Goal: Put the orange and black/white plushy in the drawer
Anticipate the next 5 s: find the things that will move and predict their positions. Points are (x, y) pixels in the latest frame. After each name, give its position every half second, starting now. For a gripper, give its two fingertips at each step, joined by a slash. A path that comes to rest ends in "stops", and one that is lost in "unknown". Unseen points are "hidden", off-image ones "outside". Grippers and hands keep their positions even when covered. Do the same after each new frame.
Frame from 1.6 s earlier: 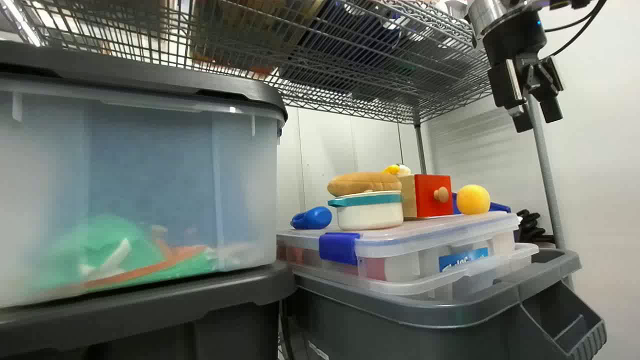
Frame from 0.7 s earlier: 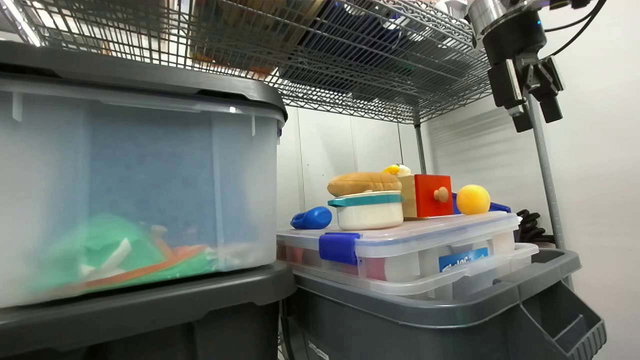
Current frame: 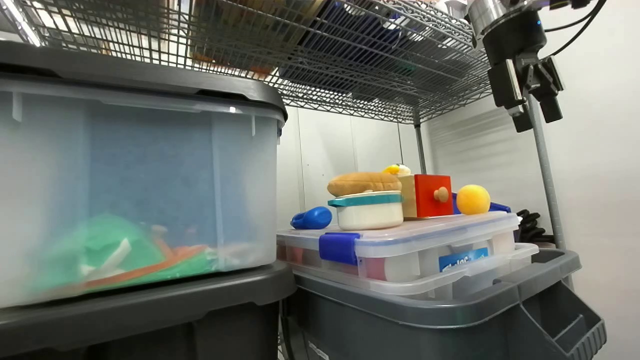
gripper: (554, 121)/(528, 131) (555, 124)/(529, 133) (554, 119)/(526, 128) (554, 121)/(525, 129) (545, 133)/(512, 136) (543, 129)/(513, 130) (524, 142)/(496, 142) (513, 167)/(487, 169) (509, 173)/(484, 176) (505, 179)/(480, 182) (497, 194)/(473, 199)

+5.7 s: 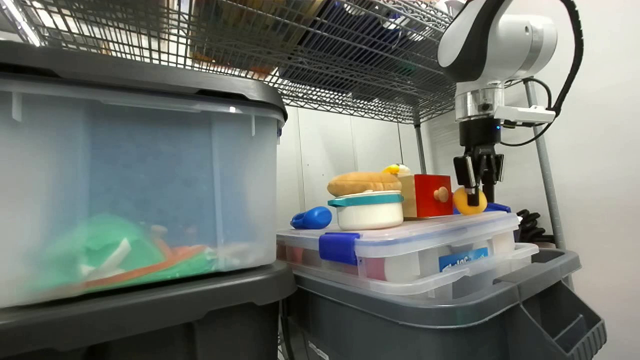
orange plush ball: (470, 200) (472, 197) (474, 194) (472, 182) (465, 156) (458, 150) (447, 153) (437, 161) (430, 161) (426, 160) (423, 168)
gripper: (488, 202)/(474, 206) (483, 203)/(478, 205) (484, 202)/(481, 203) (484, 188)/(480, 188) (477, 158)/(474, 158) (470, 155)/(467, 154) (458, 158)/(454, 158) (447, 166)/(443, 166) (440, 166)/(437, 166) (439, 164)/(432, 165) (443, 155)/(424, 156)

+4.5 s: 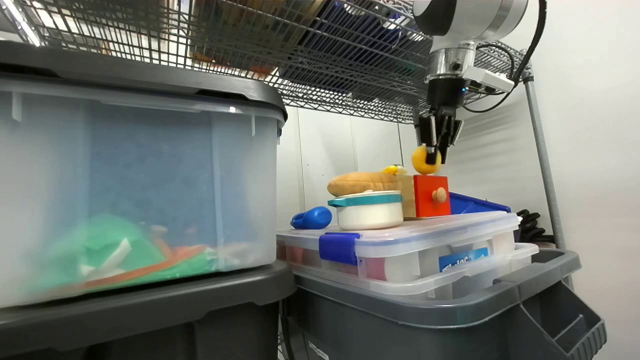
orange plush ball: (426, 160) (423, 168) (421, 173) (422, 174) (422, 174) (422, 174) (421, 175) (419, 178) hidden hidden hidden
gripper: (439, 164)/(431, 164) (443, 155)/(424, 156) (445, 153)/(424, 154) (442, 158)/(420, 158) (434, 163)/(411, 164) (430, 165)/(407, 166) (427, 166)/(403, 166) (426, 170)/(402, 171) (427, 179)/(403, 180) (425, 173)/(401, 174) (423, 160)/(399, 160)

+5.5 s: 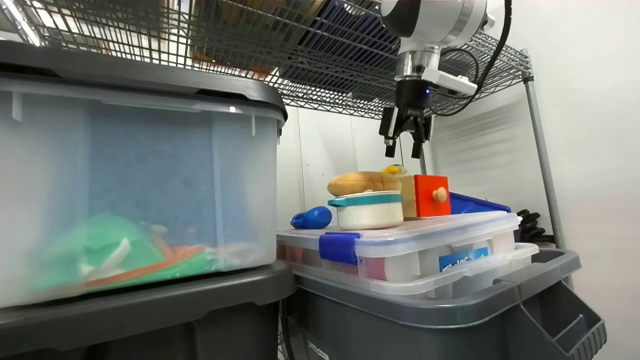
gripper: (415, 158)/(391, 158) (410, 156)/(387, 156) (413, 160)/(389, 160) (415, 163)/(391, 164) (410, 169)/(391, 170) (395, 172)/(389, 172) (390, 171)/(389, 171) (390, 171)/(389, 171) (391, 172)/(389, 172) stops

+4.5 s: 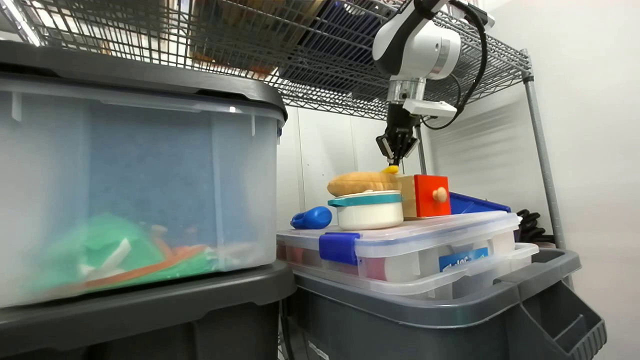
black and white plush toy: (394, 177) (396, 176) (397, 176) (399, 174) (404, 167) (408, 159) (414, 160) (420, 162) (427, 166) stops
gripper: (393, 172)/(392, 172) (395, 172)/(394, 172) (398, 172)/(396, 172) (402, 171)/(401, 171) (409, 166)/(407, 166) (411, 157)/(409, 157) (415, 158)/(414, 158) (423, 160)/(421, 160) (430, 166)/(428, 165) stops

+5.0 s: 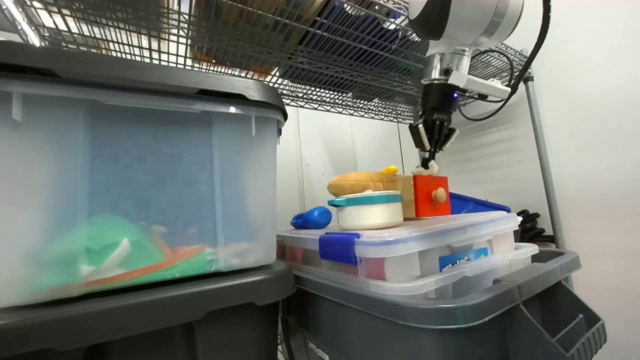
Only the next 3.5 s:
gripper: (427, 169)/(426, 169) (430, 169)/(422, 169) (437, 168)/(415, 167) (439, 166)/(413, 165) (441, 166)/(414, 165) (456, 154)/(428, 151) (500, 123)/(468, 119) (575, 93)/(536, 91)

